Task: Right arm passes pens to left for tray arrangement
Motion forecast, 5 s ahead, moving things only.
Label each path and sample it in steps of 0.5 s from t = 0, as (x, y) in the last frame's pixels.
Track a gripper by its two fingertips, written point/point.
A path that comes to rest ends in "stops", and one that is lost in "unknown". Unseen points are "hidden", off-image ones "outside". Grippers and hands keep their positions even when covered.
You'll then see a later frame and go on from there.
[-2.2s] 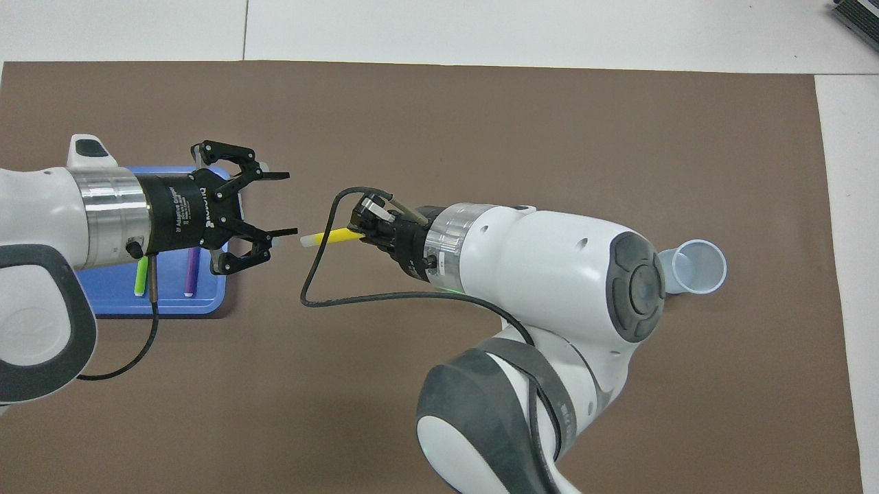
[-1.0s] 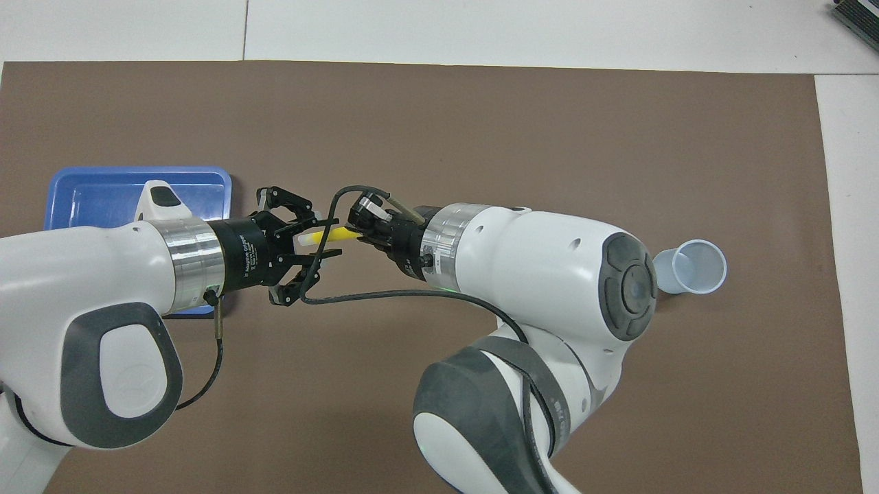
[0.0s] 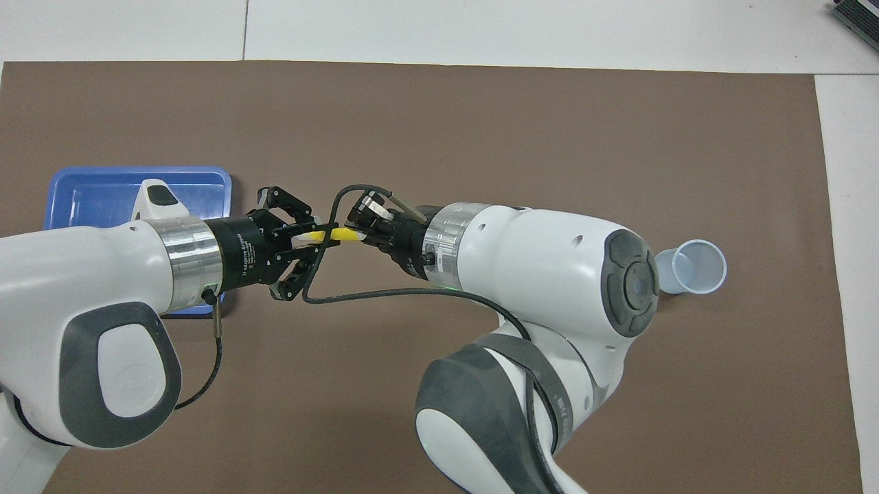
yellow pen: (335, 235) (309, 243) (267, 258) (199, 285) (148, 298) (113, 295) (102, 284) (93, 272) (100, 262) (102, 256) (98, 254)
robot's left gripper: (332, 224)/(333, 237) (327, 230)/(328, 243) (272, 251)/(269, 262) (202, 279)/(195, 287) (153, 295)/(143, 300) (115, 293)/(105, 295) (107, 284)/(98, 285) (94, 274)/(85, 274) (102, 262)/(93, 262) (104, 256)/(96, 255) (109, 253)/(80, 251)
robot's right gripper: (365, 235)/(352, 223) (436, 259)/(386, 222) (543, 276)/(482, 264) (615, 274)/(553, 275) (687, 255)/(624, 260) (712, 242)/(647, 251) (738, 239)/(671, 246) (758, 237)/(689, 244) stops

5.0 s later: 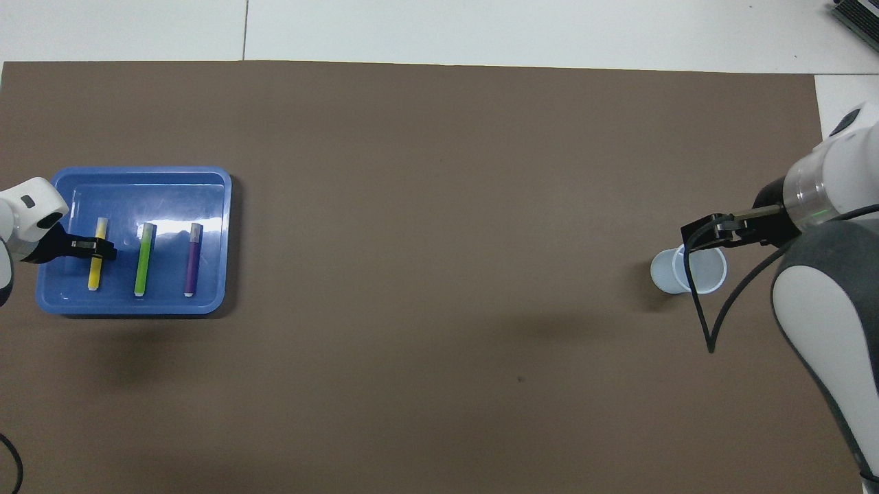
robot's left gripper: (109, 253)/(80, 251) (104, 245)/(64, 243) (81, 225)/(39, 224) (62, 195)/(13, 199) (75, 180)/(12, 189) (113, 166)/(46, 175) (101, 166)/(26, 176) (83, 170)/(5, 181) (85, 176)/(7, 182) (95, 172)/(17, 177) (86, 172)/(9, 178)
robot's right gripper: (759, 238)/(690, 245) (761, 247)/(692, 254) (806, 252)/(732, 255) (843, 256)/(768, 252) stops

